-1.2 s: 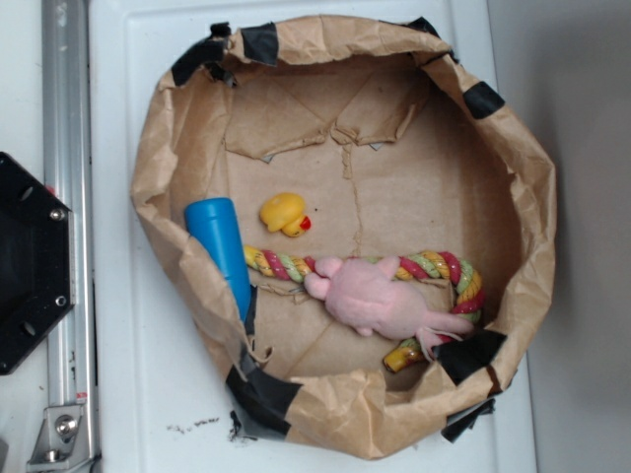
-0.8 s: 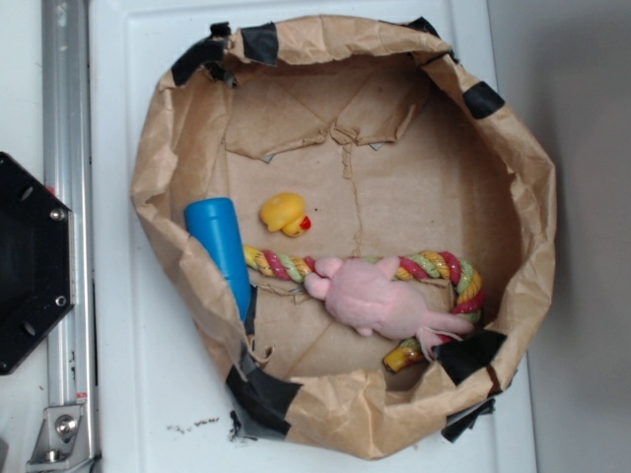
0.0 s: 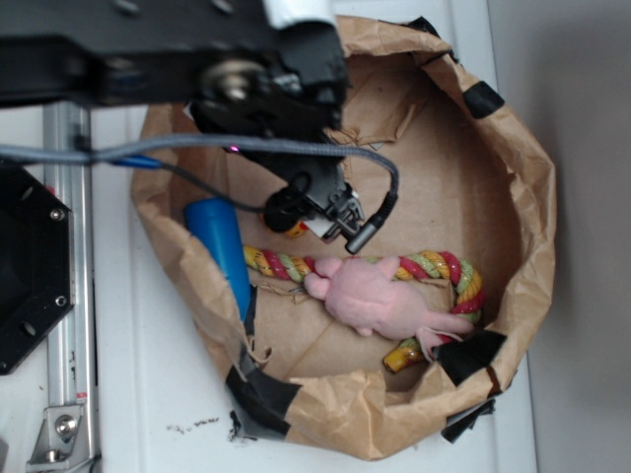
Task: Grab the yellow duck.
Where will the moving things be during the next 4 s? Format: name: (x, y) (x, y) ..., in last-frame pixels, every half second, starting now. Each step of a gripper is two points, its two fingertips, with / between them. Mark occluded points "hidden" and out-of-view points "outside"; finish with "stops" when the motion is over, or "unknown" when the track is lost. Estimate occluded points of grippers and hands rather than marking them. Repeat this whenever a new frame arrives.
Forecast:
yellow rubber duck: (285, 215) (285, 215) (285, 215) hidden hidden hidden hidden hidden (353, 158)
pink plush toy: (383, 303) (383, 303) (383, 303) (384, 304) (392, 318) (394, 324) stops
black robot gripper: (294, 221)/(321, 181) (287, 217)/(312, 177) (287, 217)/(312, 177) (280, 239)/(303, 191) (302, 261)/(321, 196) (319, 243)/(332, 201) (335, 218)/(347, 180) (351, 195)/(364, 151) (361, 181)/(374, 134)

